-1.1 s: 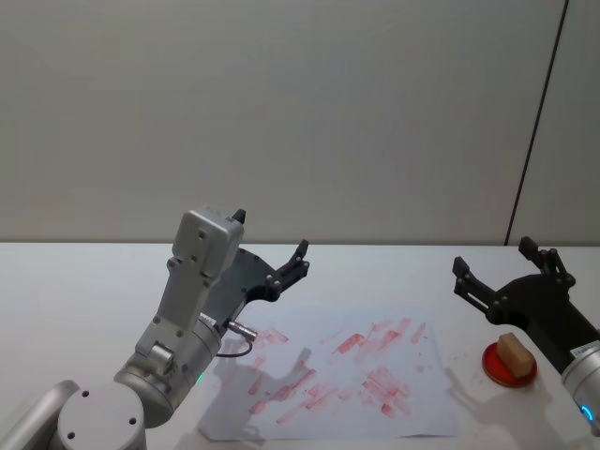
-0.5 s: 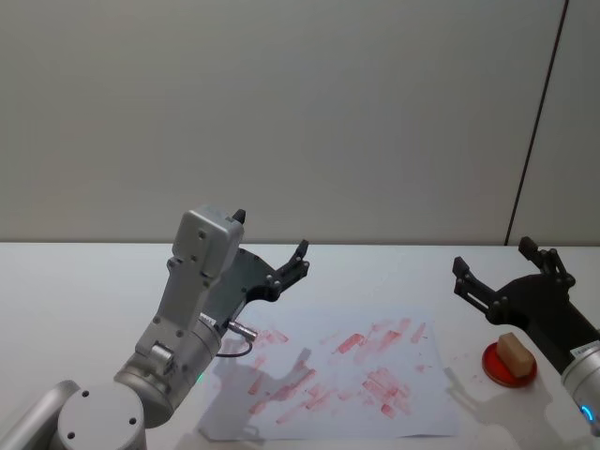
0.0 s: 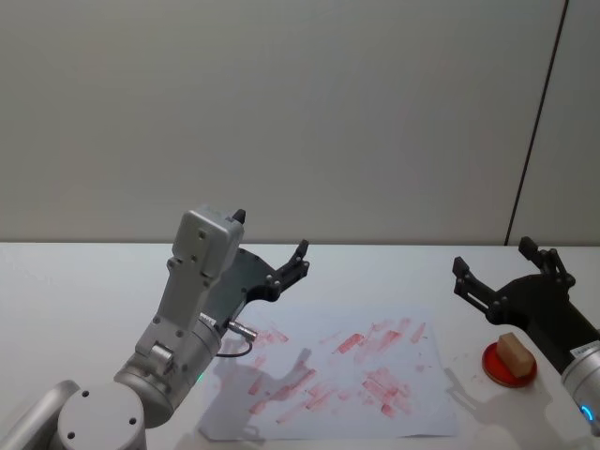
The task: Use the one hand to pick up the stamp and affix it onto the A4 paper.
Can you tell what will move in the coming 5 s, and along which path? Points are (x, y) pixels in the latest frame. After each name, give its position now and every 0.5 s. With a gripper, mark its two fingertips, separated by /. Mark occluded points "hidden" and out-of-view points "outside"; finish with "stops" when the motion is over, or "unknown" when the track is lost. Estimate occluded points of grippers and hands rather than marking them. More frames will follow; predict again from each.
wooden block stamp: (515, 354) (515, 354) (515, 354) (515, 354) (515, 354) (515, 354) (515, 354) (515, 354) (515, 354) (509, 351) (477, 334)
robot's right gripper: (460, 264)/(522, 244) (480, 272)/(543, 253) (517, 313)/(581, 296) (510, 345)/(571, 326) (508, 357)/(567, 335) (494, 355)/(549, 331) (489, 356)/(543, 332) (487, 360)/(541, 337) (495, 357)/(531, 342) (507, 354)/(520, 348) (501, 332)/(514, 327)

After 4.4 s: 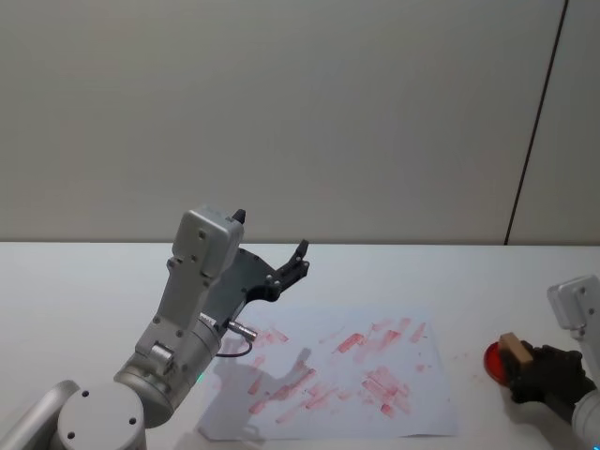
wooden block stamp: (516, 354) (483, 337) (451, 321) (419, 304) (409, 324) (399, 345) (389, 366) (439, 343) (489, 319) (519, 313) (519, 330)
robot's right gripper: (505, 354)/(521, 347) (505, 341)/(517, 336) (468, 297)/(481, 291) (411, 307)/(422, 300) (386, 356)/(397, 349) (382, 374)/(392, 366) (383, 367)/(394, 360) (397, 316)/(409, 310) (480, 294)/(493, 290) (517, 313)/(531, 309) (517, 335)/(530, 330)

